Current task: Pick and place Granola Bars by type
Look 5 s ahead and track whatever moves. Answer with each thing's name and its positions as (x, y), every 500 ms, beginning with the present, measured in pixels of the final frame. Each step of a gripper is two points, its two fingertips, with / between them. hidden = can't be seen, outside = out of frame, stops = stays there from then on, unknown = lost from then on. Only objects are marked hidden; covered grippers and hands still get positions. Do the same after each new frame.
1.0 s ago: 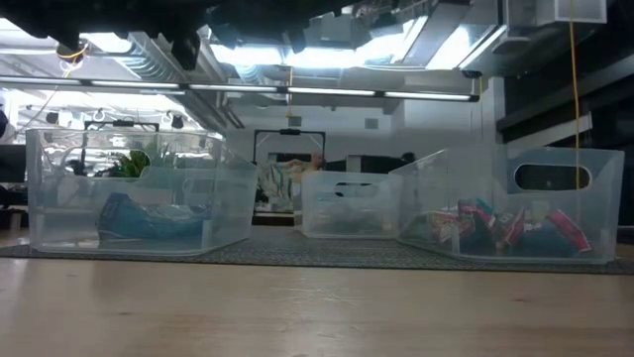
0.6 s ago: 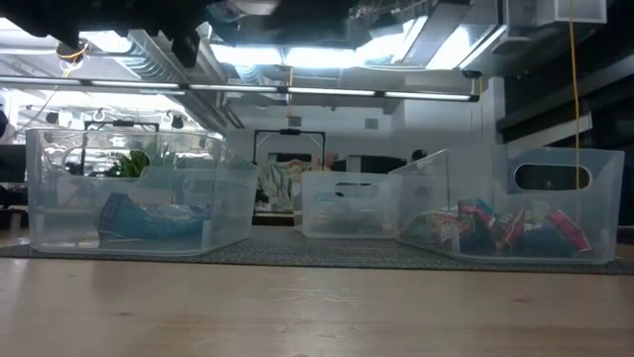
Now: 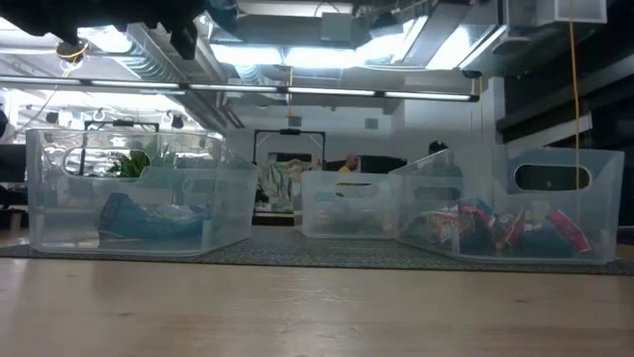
blue wrapped granola bar: (220, 12) (223, 19) (226, 25) (224, 23) (222, 20) (218, 16) (208, 10) (188, 25) (164, 68) (172, 111) (177, 147)
robot's left gripper: outside (229, 4)/(228, 1) (230, 13)/(229, 9) (228, 9)/(227, 5) (227, 7)/(226, 3) outside outside (198, 26)/(196, 22) (182, 38)/(181, 33) (176, 130)/(175, 127) (181, 111)/(178, 89)
robot's right gripper: outside outside/(492, 5) (525, 46)/(503, 70) (523, 75)/(510, 86) (525, 77)/(511, 86) (524, 78)/(510, 87) (500, 89)/(492, 96) stops

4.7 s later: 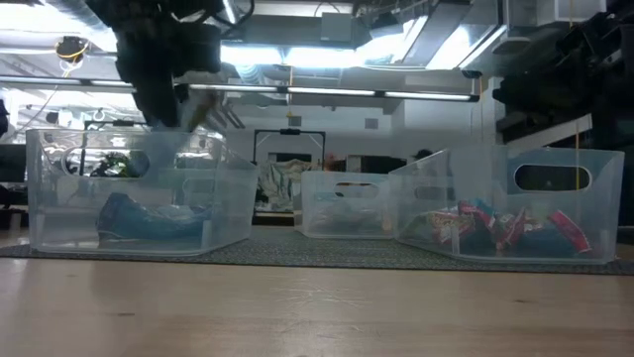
blue wrapped granola bar: (180, 129) (174, 158) (168, 188) (161, 217) stops
robot's left gripper: (172, 133)/(170, 127) (186, 33)/outside outside (143, 52)/(141, 37) (164, 56)/(148, 35) (161, 58)/(142, 42) (167, 91)/(153, 82) stops

